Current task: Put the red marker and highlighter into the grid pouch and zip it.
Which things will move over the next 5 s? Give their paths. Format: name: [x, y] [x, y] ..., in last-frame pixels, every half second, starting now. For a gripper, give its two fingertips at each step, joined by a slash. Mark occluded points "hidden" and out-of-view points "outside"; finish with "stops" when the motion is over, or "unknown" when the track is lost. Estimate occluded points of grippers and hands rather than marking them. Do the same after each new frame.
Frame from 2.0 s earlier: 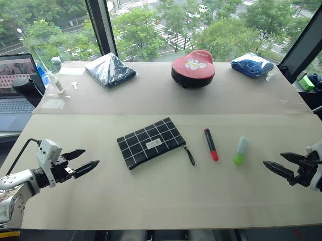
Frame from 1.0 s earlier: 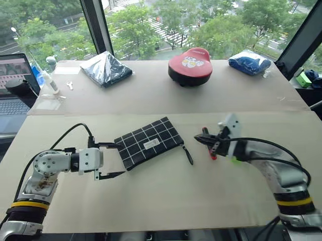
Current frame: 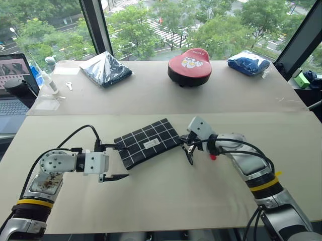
black grid pouch: [149, 143] [149, 143] [149, 143] [149, 142] [149, 142] [150, 139] [152, 133] [154, 127] [156, 128] [158, 128] [153, 124]
left gripper: [128, 148]/[129, 175] [132, 147]/[132, 173] [129, 152]/[131, 177] [132, 143]/[135, 162] [137, 141]/[137, 162] [141, 147]/[140, 155] [145, 144]/[144, 147] [148, 138]/[148, 140] [150, 139]/[150, 141] [150, 136]/[150, 138] [151, 135]/[152, 137]
right gripper: [178, 139]/[181, 137] [174, 139]/[176, 137] [173, 142]/[175, 140] [175, 143]/[177, 141] [175, 144]/[177, 142] [177, 143]/[179, 141] [183, 136]/[188, 132] [189, 128]/[198, 121] [184, 130]/[194, 123] [182, 128]/[186, 125] [164, 127]/[166, 125]

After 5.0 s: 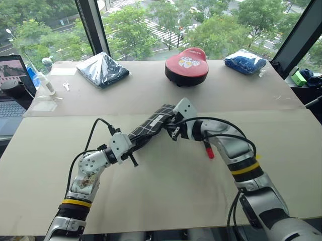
black grid pouch: [153, 124] [158, 129] [160, 129] [163, 129] [166, 129] stops
green highlighter: hidden [239, 150] [239, 150] [239, 150] [239, 150] [239, 150] [236, 148] [231, 139] [225, 115] [213, 123] [205, 130]
left gripper: [151, 135]/[152, 137] [154, 137]/[154, 139] [151, 135]/[152, 137] [154, 136]/[154, 139] [157, 136]/[157, 139] [161, 135]/[162, 138] [160, 135]/[161, 137] stops
right gripper: [164, 127]/[166, 125] [157, 141]/[159, 138] [149, 145]/[154, 136] [197, 139]/[208, 129] [225, 144]/[238, 138] [232, 140]/[246, 140] [227, 144]/[239, 144] [226, 141]/[233, 139] [221, 121]/[229, 113] [209, 129]/[216, 121] [202, 136]/[207, 127]

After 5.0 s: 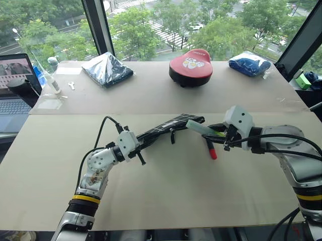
red and black marker: [209, 144] [209, 144] [209, 144] [209, 144] [209, 144] [209, 144] [209, 144] [210, 143] [218, 136] [235, 113] [213, 126]
right gripper: [202, 136]/[207, 127] [208, 137]/[213, 128] [191, 135]/[195, 128] [171, 133]/[172, 128] [175, 134]/[179, 127] [193, 136]/[201, 129] [206, 141]/[217, 133] [204, 141]/[214, 136] [214, 137]/[219, 134] [231, 117]/[236, 111] [212, 129]/[214, 123]

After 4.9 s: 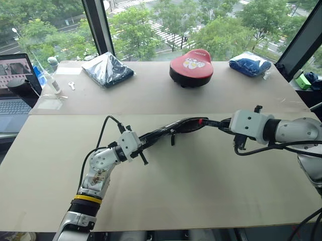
black grid pouch: [173, 130] [173, 131] [171, 131] [173, 130] [174, 130] [174, 129] [174, 129] [174, 129] [176, 130] [179, 130] [180, 139]
red and black marker: [219, 125] [188, 130] hidden [172, 129] [172, 129] [172, 129] [172, 129] [173, 128] hidden hidden hidden
left gripper: [161, 134]/[162, 137] [163, 135]/[164, 137] [163, 134]/[163, 137] [163, 134]/[163, 136] [163, 134]/[164, 136] [163, 133]/[163, 136] [163, 133]/[163, 135] [163, 133]/[163, 135] [163, 134]/[164, 137] [165, 134]/[166, 136] [153, 133]/[156, 141]
right gripper: [218, 128]/[220, 122] [185, 132]/[186, 127] [168, 137]/[169, 131] [196, 113]/[208, 95] [192, 144]/[203, 129] [180, 148]/[188, 138] [168, 142]/[175, 135] [167, 141]/[168, 138] [213, 134]/[215, 132] [202, 138]/[210, 132] [222, 136]/[232, 130]

